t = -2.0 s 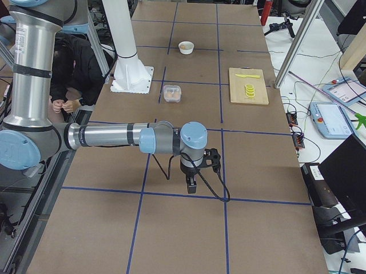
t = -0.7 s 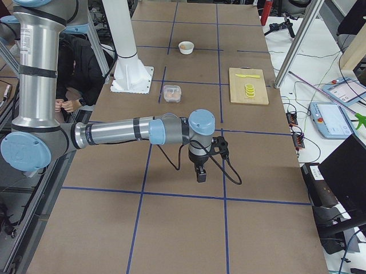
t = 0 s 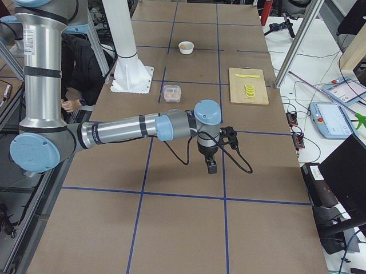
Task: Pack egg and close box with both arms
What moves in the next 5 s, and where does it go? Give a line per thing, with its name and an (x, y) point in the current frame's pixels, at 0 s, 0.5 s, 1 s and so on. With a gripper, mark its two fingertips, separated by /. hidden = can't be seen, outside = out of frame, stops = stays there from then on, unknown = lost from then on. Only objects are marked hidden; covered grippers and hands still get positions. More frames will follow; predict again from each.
robot's left gripper: outside (217, 10)/(208, 12) (203, 24)/(196, 25) (195, 35)/(188, 36) (193, 44)/(187, 45) (192, 47)/(185, 48) (190, 48)/(183, 49) stops

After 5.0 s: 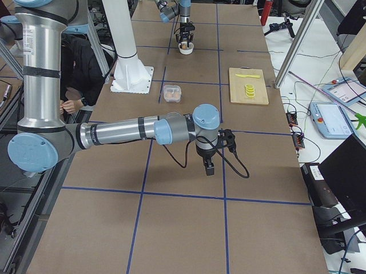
brown egg: (184, 47) (185, 46) (186, 46) (187, 45) (189, 45) (189, 47) (184, 60) (179, 73) (176, 82) (176, 84) (177, 85)
robot's left gripper: (188, 50)/(181, 51) (188, 50)/(182, 51) (188, 50)/(183, 51) (190, 48)/(185, 48) (191, 45)/(186, 46) (194, 51)/(189, 50) (187, 62)/(181, 61) (182, 75)/(175, 75) (178, 85)/(172, 85) stops

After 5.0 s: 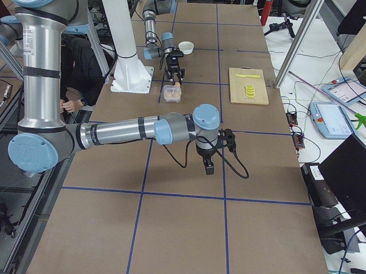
robot's left gripper: (179, 87)/(173, 87) (178, 87)/(171, 88) (178, 87)/(170, 88) (180, 85)/(168, 86) (187, 78)/(175, 79) (204, 58)/(194, 61) (231, 21)/(222, 27) outside/(226, 0) outside outside outside
robot's right gripper: (204, 153)/(209, 172) (204, 153)/(208, 172) (204, 153)/(208, 172) (204, 154)/(208, 172) (204, 153)/(208, 172) (204, 153)/(208, 171) (205, 152)/(209, 170) (205, 151)/(209, 170) (204, 146)/(207, 164) (198, 129)/(201, 144) (189, 116)/(189, 124)

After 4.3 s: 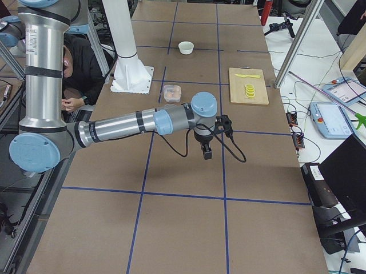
brown egg: (177, 90) hidden hidden hidden hidden (178, 90) (178, 90) (178, 90) (182, 89) (184, 89) (186, 89)
clear plastic egg box: (172, 93) (172, 93) (172, 93) (172, 93) (173, 93) (173, 93) (173, 93) (173, 93) (177, 93) (180, 93) (181, 93)
robot's right gripper: (200, 136)/(205, 153) (193, 119)/(193, 130) (182, 111)/(182, 115) (176, 94)/(175, 98) (175, 82)/(175, 82) (169, 82)/(169, 82) (159, 86)/(159, 86) (160, 93)/(160, 93) (166, 95)/(166, 95) (172, 92)/(172, 92) (172, 89)/(172, 89)

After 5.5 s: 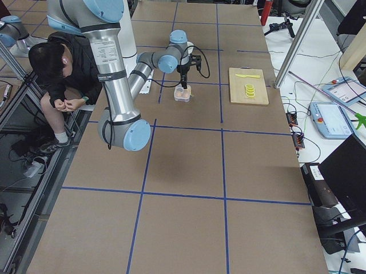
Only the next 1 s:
robot's right gripper: (184, 81)/(184, 88) (204, 105)/(208, 118) (208, 151)/(213, 168)

